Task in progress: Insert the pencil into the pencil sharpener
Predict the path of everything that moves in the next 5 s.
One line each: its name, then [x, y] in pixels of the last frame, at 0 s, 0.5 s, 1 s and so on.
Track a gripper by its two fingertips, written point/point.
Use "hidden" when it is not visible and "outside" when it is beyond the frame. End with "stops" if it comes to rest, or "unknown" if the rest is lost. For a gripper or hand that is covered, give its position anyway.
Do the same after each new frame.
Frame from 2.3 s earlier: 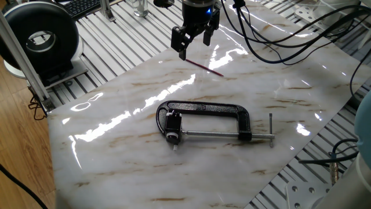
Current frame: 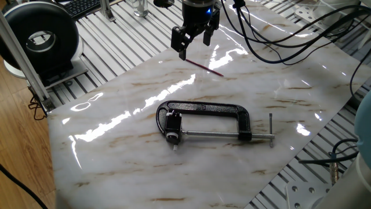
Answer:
gripper: [183, 58]/[205, 46] [183, 58]/[205, 46] [183, 58]/[205, 46] [196, 54]/[196, 54] [198, 51]/[198, 51] [199, 52]/[199, 52] [200, 53]/[200, 53] [201, 54]/[201, 54] [200, 56]/[201, 55] [199, 55]/[199, 55] [204, 59]/[207, 57]

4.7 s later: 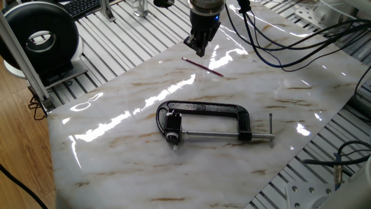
gripper: [200, 55]/[200, 55] [205, 60]/[209, 56] [206, 65]/[210, 59] [204, 69]/[209, 61] [204, 70]/[208, 62] [200, 70]/[204, 63] stops

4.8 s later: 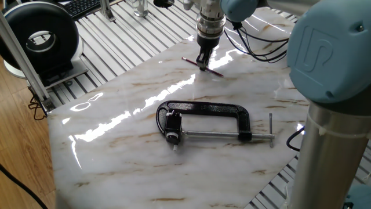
red pencil: [202, 67] [202, 67] [203, 67] [203, 67] [205, 65] [207, 65] [208, 67] [209, 68] [211, 69] [209, 74] [207, 76]
gripper: [202, 70]/[205, 65] [201, 70]/[204, 65] [201, 70]/[203, 66] [203, 68]/[203, 68] [205, 66]/[205, 65] [208, 65]/[208, 65] [208, 68]/[208, 68] [206, 69]/[207, 69] [213, 69]/[213, 69] [206, 75]/[206, 75] [206, 74]/[207, 74]

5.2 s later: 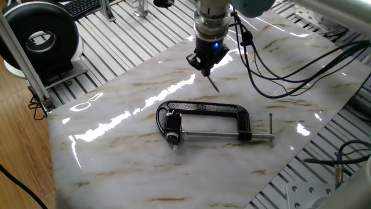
red pencil: [206, 75] [201, 80] [199, 78] [202, 75] [201, 75] [200, 75] [202, 73] [195, 73] [181, 75] [170, 78] [163, 81]
gripper: [206, 74]/[206, 74] [199, 79]/[199, 78] [197, 76]/[198, 76] [200, 73]/[200, 73] [199, 73]/[199, 73] [199, 73]/[199, 73] [200, 71]/[200, 71] [196, 71]/[196, 71] [180, 73]/[181, 73] [165, 77]/[165, 77] [162, 78]/[162, 78]

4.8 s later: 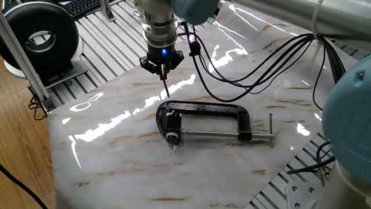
red pencil: [164, 80] [162, 82] [161, 83] [161, 84] [164, 84] [168, 85] [168, 85] [168, 84] [172, 83] [176, 84] [176, 89]
gripper: [163, 78]/[163, 78] [160, 78]/[161, 78] [158, 81]/[159, 80] [158, 82]/[158, 81] [161, 82]/[161, 82] [167, 83]/[167, 83] [167, 82]/[167, 82] [167, 81]/[167, 81] [171, 81]/[172, 81] [175, 81]/[175, 81] [174, 84]/[174, 84]

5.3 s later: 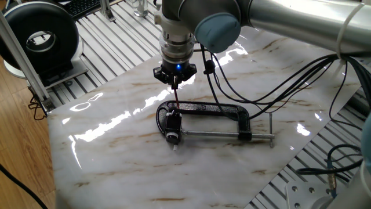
red pencil: [175, 91] [175, 93] [173, 95] [172, 96] [171, 98] [170, 99] [171, 100] [172, 101] stops
gripper: [174, 87]/[174, 87] [173, 89]/[173, 89] [172, 91]/[172, 91] [171, 92]/[171, 92] [170, 93]/[170, 93] [169, 94]/[170, 94] [170, 96]/[170, 95] [171, 97]/[172, 97] stops

